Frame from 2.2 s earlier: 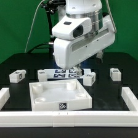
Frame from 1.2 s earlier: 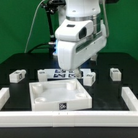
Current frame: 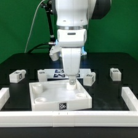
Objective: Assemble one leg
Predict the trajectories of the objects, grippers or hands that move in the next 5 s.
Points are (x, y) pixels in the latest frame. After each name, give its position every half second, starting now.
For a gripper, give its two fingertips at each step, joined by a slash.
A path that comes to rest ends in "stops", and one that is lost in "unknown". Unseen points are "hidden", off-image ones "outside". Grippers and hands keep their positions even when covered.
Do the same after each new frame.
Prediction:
white square tabletop: (60, 95) (60, 95) (60, 95) (60, 95) (60, 95) (60, 96) (65, 97) (79, 99) (95, 101) (97, 102) (98, 102)
gripper: (73, 83)/(73, 75) (72, 83)/(71, 75) (62, 85)/(58, 77) (58, 90)/(53, 82) (57, 88)/(56, 84) (56, 86)/(56, 85) (60, 87)/(60, 86) (79, 88)/(79, 87) (94, 89)/(94, 88) (97, 90)/(96, 89) (97, 90)/(97, 89)

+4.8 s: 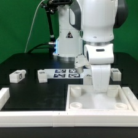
gripper: (97, 90)/(97, 89) (97, 92)/(96, 88) (98, 95)/(95, 85) (98, 86)/(97, 77) (97, 75)/(98, 67) (94, 74)/(102, 67) (98, 70)/(115, 67) (100, 68)/(119, 68) (110, 69)/(128, 68) (107, 68)/(125, 67) (107, 69)/(125, 69)

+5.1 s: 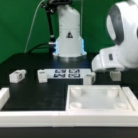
white table leg with tags: (116, 74) (116, 74) (116, 74) (116, 74) (117, 69) (118, 64) (119, 61) (123, 58) (128, 58) (129, 60) (129, 64)
gripper: (107, 70)/(124, 69) (107, 73)/(123, 73) (111, 73)/(119, 73) (111, 73)/(118, 73) (111, 63)/(118, 64) (113, 62)/(120, 62) (113, 60)/(121, 60) (117, 57)/(125, 56) (122, 56)/(130, 55) (124, 57)/(133, 56) (124, 63)/(132, 62)

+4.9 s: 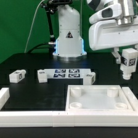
white table leg with tags: (129, 63) (129, 67) (122, 72) (117, 78) (113, 82) (121, 85) (124, 89) (123, 92) (122, 93) stops
gripper: (122, 62)/(131, 61) (122, 66)/(131, 65) (115, 72)/(125, 70) (110, 78)/(120, 76) (106, 81)/(116, 80) (114, 85)/(124, 83) (116, 92)/(126, 90) (116, 93)/(126, 91) (111, 94)/(130, 90) (110, 94)/(131, 90) (110, 90)/(131, 85)

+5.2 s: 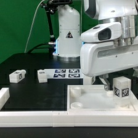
gripper: (112, 89)/(133, 84) (109, 89)/(131, 84) (113, 88)/(127, 85) (116, 87)/(127, 85) (118, 86)/(129, 87) (119, 86)/(130, 88) (109, 88)/(136, 88) (109, 90)/(135, 87) (111, 91)/(133, 86) (117, 90)/(129, 89) (117, 89)/(129, 91)

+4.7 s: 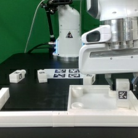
gripper: (117, 90)/(129, 90) (118, 89)/(129, 91) (113, 88)/(136, 91) (114, 90)/outside (112, 91)/(134, 87) (118, 90)/(129, 88) (118, 90)/(131, 90) (118, 89)/(129, 91) (118, 88)/(130, 91) (114, 87)/outside (109, 90)/(137, 89)

